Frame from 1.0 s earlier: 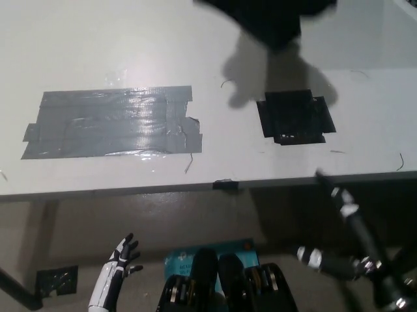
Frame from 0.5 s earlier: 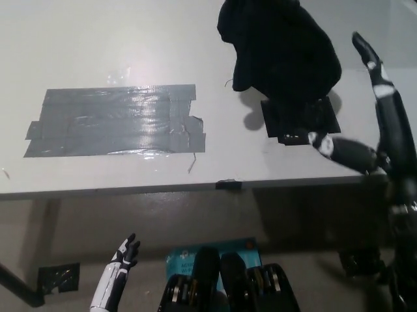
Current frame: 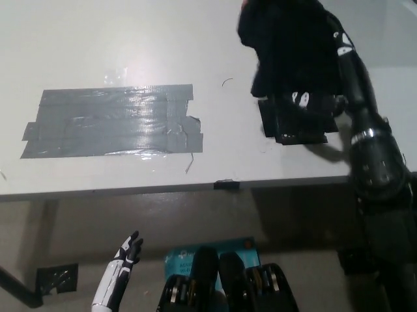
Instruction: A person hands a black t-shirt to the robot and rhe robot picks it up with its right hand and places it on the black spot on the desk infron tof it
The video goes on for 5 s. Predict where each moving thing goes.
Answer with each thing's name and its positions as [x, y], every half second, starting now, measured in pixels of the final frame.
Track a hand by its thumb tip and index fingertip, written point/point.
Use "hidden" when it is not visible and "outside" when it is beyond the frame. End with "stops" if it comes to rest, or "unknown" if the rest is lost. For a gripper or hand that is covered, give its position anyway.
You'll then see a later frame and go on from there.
black t-shirt: [295, 47] [310, 49] [312, 54] [312, 43] [291, 75] [267, 102] [269, 103] [274, 104] stops
left robot hand: [139, 259]/[142, 239] [141, 249]/[145, 229] [141, 246]/[145, 227] [141, 244]/[146, 224] [142, 243]/[148, 225] [145, 244]/[155, 229] [149, 248]/[158, 234] [152, 253]/[158, 236] [151, 254]/[157, 235] [152, 246]/[156, 224] [152, 242]/[154, 220]
right robot hand: [283, 97]/[328, 17] [317, 73]/[343, 6] [312, 75]/[336, 16] [318, 54]/[337, 12] [311, 57]/[338, 8] [293, 115]/[300, 57] [294, 118]/[308, 55] [305, 117]/[332, 36] [318, 152]/[358, 62] [307, 253]/[338, 170] [286, 276]/[306, 209]
human hand: [255, 16]/[271, 19] [274, 27]/[290, 27] [277, 33]/[294, 31] [272, 18]/[288, 17] outside outside outside outside outside outside outside

